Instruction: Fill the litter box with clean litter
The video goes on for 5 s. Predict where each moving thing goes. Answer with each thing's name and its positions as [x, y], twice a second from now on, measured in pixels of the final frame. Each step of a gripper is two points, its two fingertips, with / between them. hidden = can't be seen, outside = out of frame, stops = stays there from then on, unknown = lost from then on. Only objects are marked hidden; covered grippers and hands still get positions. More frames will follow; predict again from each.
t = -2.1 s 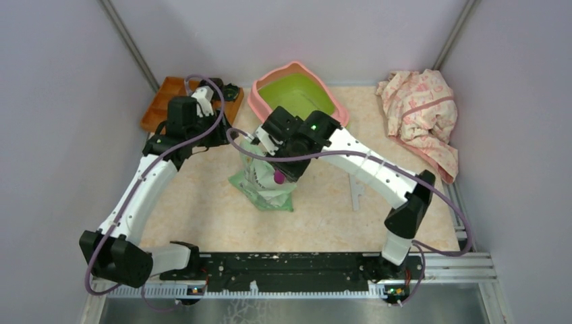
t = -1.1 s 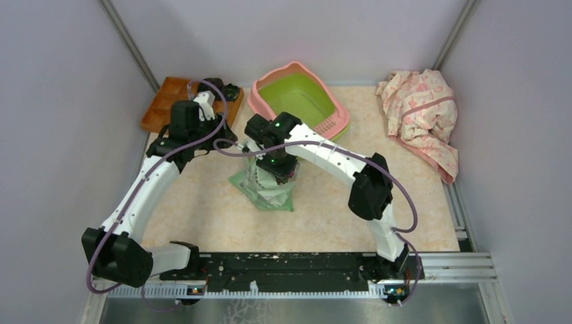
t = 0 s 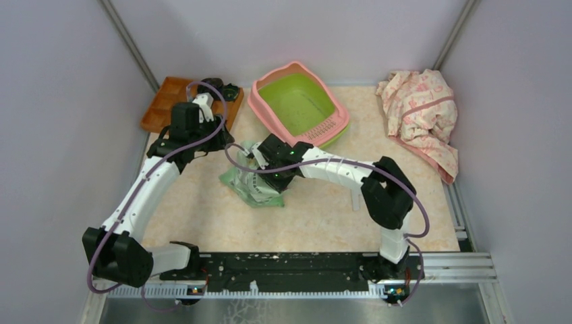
magenta plastic scoop: hidden hidden hidden hidden [300, 168] [303, 144] [307, 114] [303, 94] hidden [321, 119] [314, 157]
robot's right gripper: [274, 191]/[277, 187] [275, 181]/[278, 177] [288, 183]/[291, 179] [304, 189]/[308, 184] [314, 184]/[319, 179] [323, 174]/[328, 170] [329, 136]/[334, 133] [314, 113]/[318, 109] [317, 112]/[322, 109] [332, 123]/[338, 119] [329, 170]/[334, 166]

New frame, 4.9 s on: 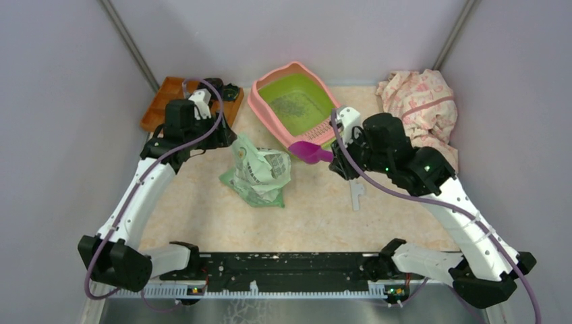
magenta plastic scoop: [316, 155] [299, 173] hidden hidden hidden hidden [274, 174] [287, 172] [300, 168] [310, 159] [316, 138]
robot's right gripper: [331, 165]/[336, 161] [313, 179]/[317, 174] [290, 174]/[294, 169] [277, 178]/[281, 173] [276, 190]/[279, 186] [271, 188]/[274, 184] [279, 184]/[283, 179] [296, 179]/[301, 174] [312, 179]/[316, 174] [320, 177]/[325, 172] [328, 150]/[333, 146]

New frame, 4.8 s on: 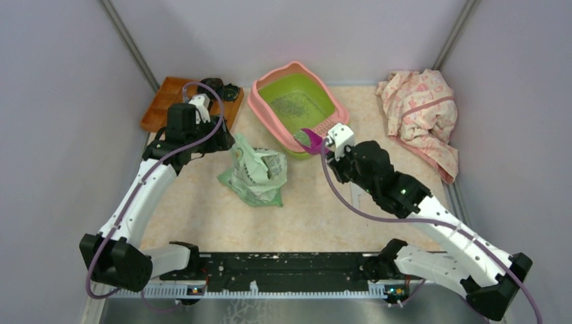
magenta plastic scoop: [320, 147] [308, 119] hidden hidden [304, 125] [301, 152] [292, 171] hidden hidden hidden hidden
light green litter bag: [255, 173] [255, 173] [255, 173] [255, 173] [255, 173] [255, 173] [255, 173] [251, 174] [247, 175] [242, 176] [242, 176]
robot's right gripper: [329, 161]/[334, 157] [316, 124]/[321, 121] [322, 117]/[326, 112] [321, 120]/[324, 115] [319, 131]/[324, 127] [319, 172]/[323, 168] [305, 176]/[308, 172] [281, 177]/[284, 172] [276, 183]/[279, 178] [264, 190]/[267, 186] [265, 190]/[267, 186]

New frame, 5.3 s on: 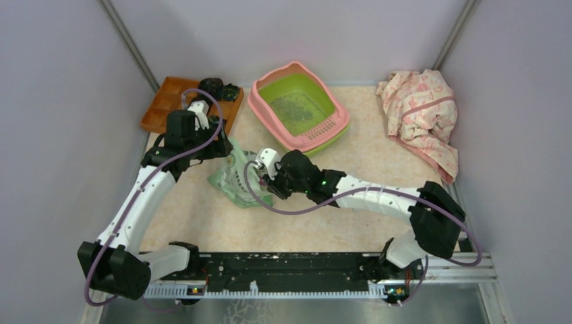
magenta plastic scoop: [263, 181] [276, 177] [289, 174] [299, 168] [311, 129] [312, 118] hidden [308, 124] [293, 146] [277, 168] [269, 173]
robot's right gripper: [268, 188]/[271, 183] [288, 188]/[291, 182] [308, 190]/[312, 185] [315, 181]/[319, 177] [322, 143]/[327, 139] [316, 114]/[320, 110] [319, 123]/[324, 119] [328, 137]/[333, 133] [300, 166]/[303, 161] [291, 172]/[295, 167] [277, 177]/[280, 172]

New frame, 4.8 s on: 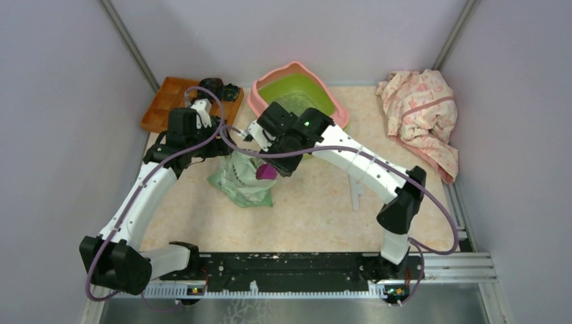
magenta plastic scoop: [272, 170] [263, 179] [259, 180] hidden hidden hidden hidden [252, 182] [263, 181] [274, 179] [280, 176]
light green litter bag: [244, 175] [243, 175] [240, 177] [235, 178] [231, 177] stops
robot's left gripper: [216, 148]/[236, 146] [216, 148]/[236, 145] [208, 149]/[228, 146] [198, 151]/[220, 148] [197, 151]/[219, 147] [169, 145]/[193, 134] [168, 145]/[192, 134] [171, 145]/[194, 134] [175, 143]/[198, 133] stops
robot's right gripper: [283, 174]/[286, 169] [271, 184]/[274, 178] [265, 184]/[268, 179] [257, 186]/[259, 182] [249, 190]/[252, 186] [248, 190]/[251, 186] [245, 192]/[248, 188] [256, 192]/[259, 188] [273, 191]/[276, 186] [292, 193]/[295, 188] [296, 191]/[300, 186]

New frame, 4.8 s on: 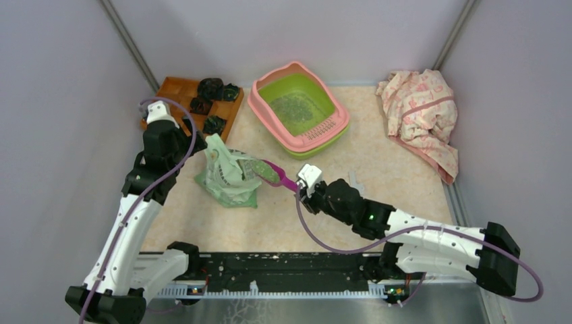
magenta plastic scoop: [282, 178] [277, 172] [272, 167] [284, 139] [296, 117] [302, 117] [308, 114] [339, 129] [367, 152] [370, 167] [369, 172]
robot's right gripper: [296, 192]/[300, 187] [291, 189]/[295, 184] [284, 183]/[288, 179] [295, 142]/[299, 138] [302, 122]/[307, 120] [309, 118]/[314, 115] [316, 121]/[321, 118] [344, 140]/[350, 138] [376, 161]/[381, 163] [369, 174]/[375, 177] [365, 165]/[383, 170]

